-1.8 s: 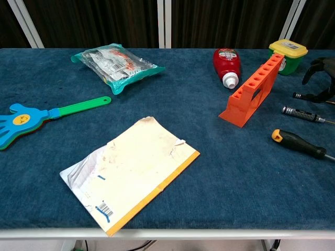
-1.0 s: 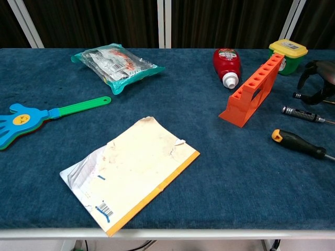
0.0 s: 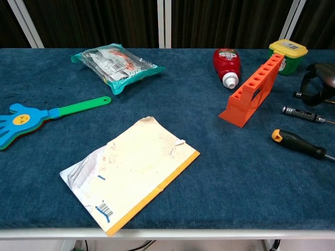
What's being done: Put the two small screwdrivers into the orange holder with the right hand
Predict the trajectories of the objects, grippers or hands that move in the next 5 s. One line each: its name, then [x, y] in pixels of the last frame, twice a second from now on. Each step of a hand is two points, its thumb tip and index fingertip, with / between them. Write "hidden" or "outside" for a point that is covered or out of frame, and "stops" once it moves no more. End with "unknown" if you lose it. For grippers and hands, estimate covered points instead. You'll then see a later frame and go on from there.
short black screwdriver with gold bit: [312, 98] [313, 59] [307, 30] [294, 23] [289, 26] [282, 30] [277, 42] [275, 51] [276, 55] stops
black five-fingered robot hand: [305, 101]/[302, 93] [311, 57]/[307, 46] [310, 22]/[305, 12] [302, 13]/[296, 4] [296, 19]/[291, 7] [286, 24]/[287, 13] [283, 31]/[287, 11] [283, 38]/[297, 5] outside [334, 120]/[330, 104] [320, 119]/[312, 104]

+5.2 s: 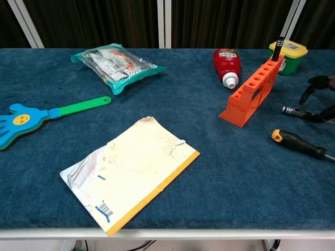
long thin screwdriver with grey knurled handle: [309, 116] [309, 116] [310, 116] [334, 76] hidden [274, 23] [268, 23] [264, 25] [261, 35] [264, 40] [263, 52]
black five-fingered robot hand: [309, 118]/[300, 104] [300, 118]/[294, 107] [302, 119]/[296, 107] [334, 86]/[334, 67] outside [279, 3]/[274, 0] [275, 3]/[268, 0] [270, 4]/[263, 0] [265, 16]/[257, 2] [269, 26]/[260, 10] [266, 39]/[258, 20]

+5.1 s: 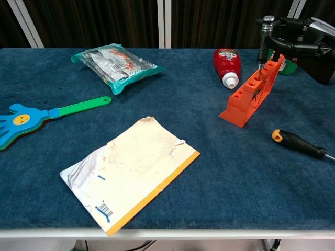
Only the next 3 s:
long thin screwdriver with grey knurled handle: [263, 54] [259, 62] [258, 65] stops
black five-fingered robot hand: [266, 41]/[257, 22] [262, 50]/[252, 31] [261, 51]/[251, 31] [273, 35]/[265, 18] [296, 2]/[293, 0] outside outside

